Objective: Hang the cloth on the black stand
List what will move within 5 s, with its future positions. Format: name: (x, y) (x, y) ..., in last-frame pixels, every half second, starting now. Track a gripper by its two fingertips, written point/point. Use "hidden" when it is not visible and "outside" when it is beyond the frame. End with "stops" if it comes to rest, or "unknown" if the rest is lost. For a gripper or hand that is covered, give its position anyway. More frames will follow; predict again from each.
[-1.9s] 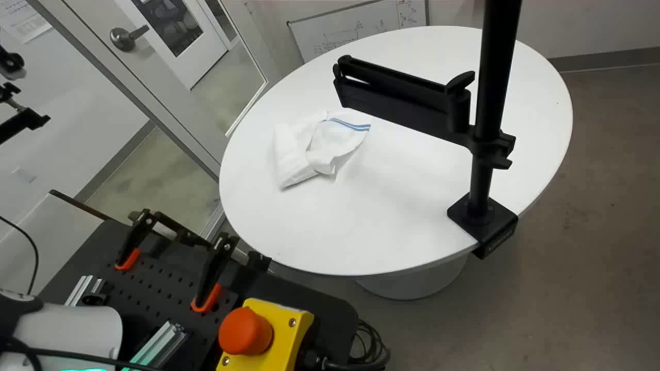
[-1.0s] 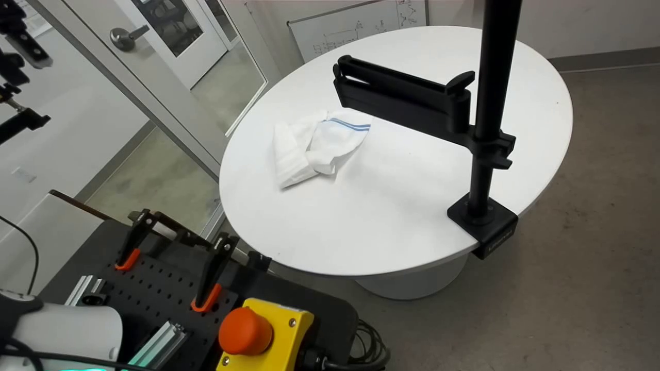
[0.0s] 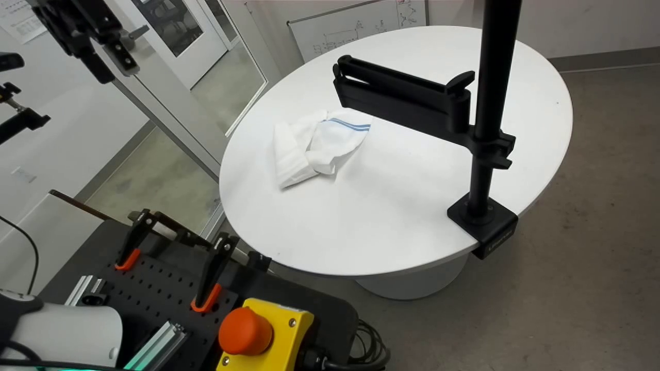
gripper: (135, 73)/(113, 82) (177, 87)/(153, 91) (231, 105)/(209, 109) (274, 89)/(253, 98) (278, 91)/(258, 99) (280, 95)/(259, 101) (287, 106)/(263, 112) (293, 112)/(265, 119) (298, 117)/(270, 125) (298, 125)/(273, 133) (293, 133)/(284, 136)

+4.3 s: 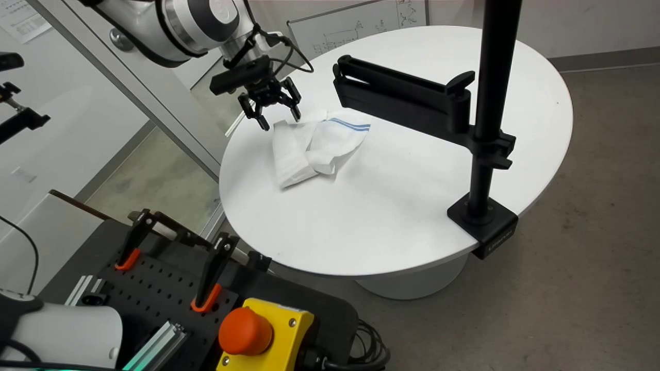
white cloth with blue stripes: (317, 145) (312, 143) (307, 140) (301, 138) (272, 129) (249, 115) (247, 87) (256, 31) (296, 20) (343, 22) (365, 32)
gripper: (298, 121)/(270, 129) (295, 132)/(280, 137) (290, 132)/(288, 133) (280, 111)/(278, 111) (248, 98)/(246, 99) (222, 79)/(221, 79) (211, 42)/(210, 43) outside outside outside outside

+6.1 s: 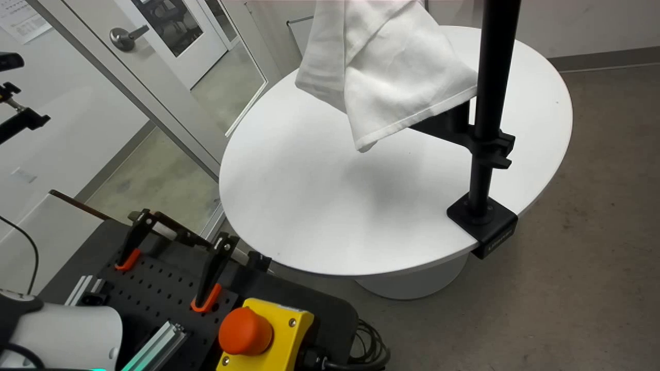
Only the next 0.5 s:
white cloth with blue stripes: (385, 62) (401, 94)

